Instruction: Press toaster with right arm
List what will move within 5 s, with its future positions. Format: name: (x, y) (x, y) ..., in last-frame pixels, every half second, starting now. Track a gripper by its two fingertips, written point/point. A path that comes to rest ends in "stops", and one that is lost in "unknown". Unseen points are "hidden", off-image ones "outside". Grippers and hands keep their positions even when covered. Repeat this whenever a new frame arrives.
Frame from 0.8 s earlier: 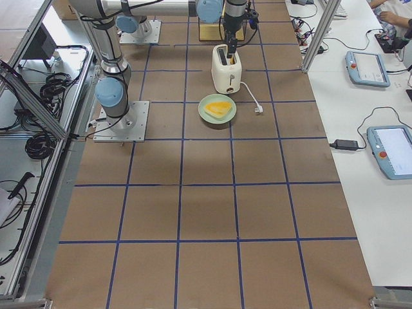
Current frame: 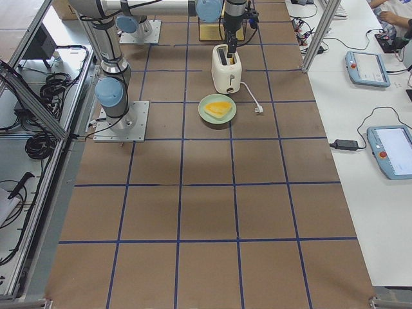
black robot gripper: (231, 57)/(231, 55) (231, 57)/(231, 55) (231, 57)/(231, 55) (233, 57)/(233, 55) (234, 56)/(236, 56) (234, 60)/(235, 60) (233, 65)/(235, 65) (233, 72)/(235, 72) (233, 78)/(235, 78) (233, 81)/(235, 81) (232, 82)/(234, 82)

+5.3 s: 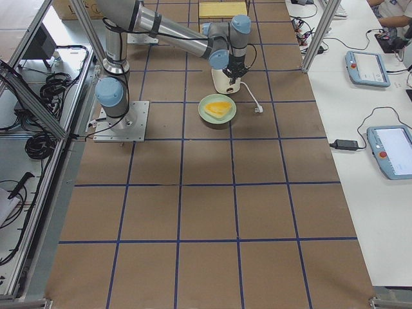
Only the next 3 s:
black robot gripper: (232, 84)/(234, 84) (231, 86)/(233, 86) (231, 78)/(233, 78) (232, 62)/(234, 62) (232, 48)/(234, 48) (231, 39)/(233, 38) (232, 39)/(233, 37)

